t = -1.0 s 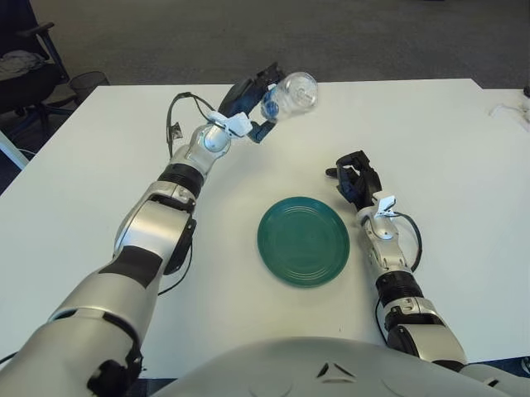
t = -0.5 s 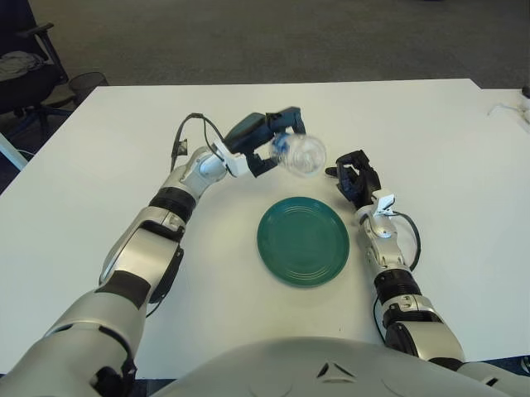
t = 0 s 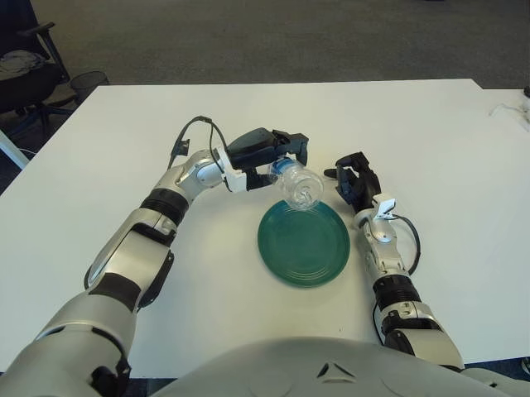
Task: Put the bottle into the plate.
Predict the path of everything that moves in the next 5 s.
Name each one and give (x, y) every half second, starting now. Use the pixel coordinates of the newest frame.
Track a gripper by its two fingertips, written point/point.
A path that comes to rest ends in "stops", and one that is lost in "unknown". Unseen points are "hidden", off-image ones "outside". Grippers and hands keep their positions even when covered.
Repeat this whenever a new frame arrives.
clear plastic bottle with blue cap: (296, 182) (297, 197) (298, 211) (301, 219) (302, 222) (301, 223) (300, 221) (313, 233) (314, 240) (310, 242) (306, 243)
left gripper: (278, 176)/(302, 164) (280, 187)/(305, 179) (281, 199)/(308, 194) (284, 203)/(313, 200) (286, 203)/(316, 200) (286, 203)/(316, 200) (286, 201)/(317, 199) (281, 210)/(327, 193) (278, 216)/(335, 189) (279, 203)/(332, 164) (281, 186)/(327, 132)
right gripper: (339, 168)/(336, 164) (338, 166)/(336, 162) (338, 165)/(335, 160) (338, 165)/(335, 160) (338, 164)/(335, 160) (336, 165)/(333, 161) (334, 165)/(332, 161) (327, 167)/(328, 161) (325, 167)/(328, 161) (328, 167)/(329, 162) (331, 167)/(330, 162)

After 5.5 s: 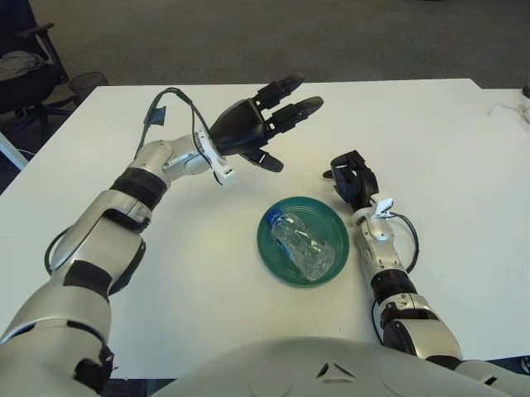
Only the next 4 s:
clear plastic bottle with blue cap: (301, 245) (309, 238) (317, 231) (315, 232) stops
left gripper: (282, 168)/(322, 101) (284, 151)/(314, 82) (286, 134)/(306, 64) (259, 114)/(269, 80) (234, 111)/(236, 99) (226, 132)/(225, 117) (226, 148)/(226, 139) (230, 159)/(231, 152) (233, 169)/(234, 163)

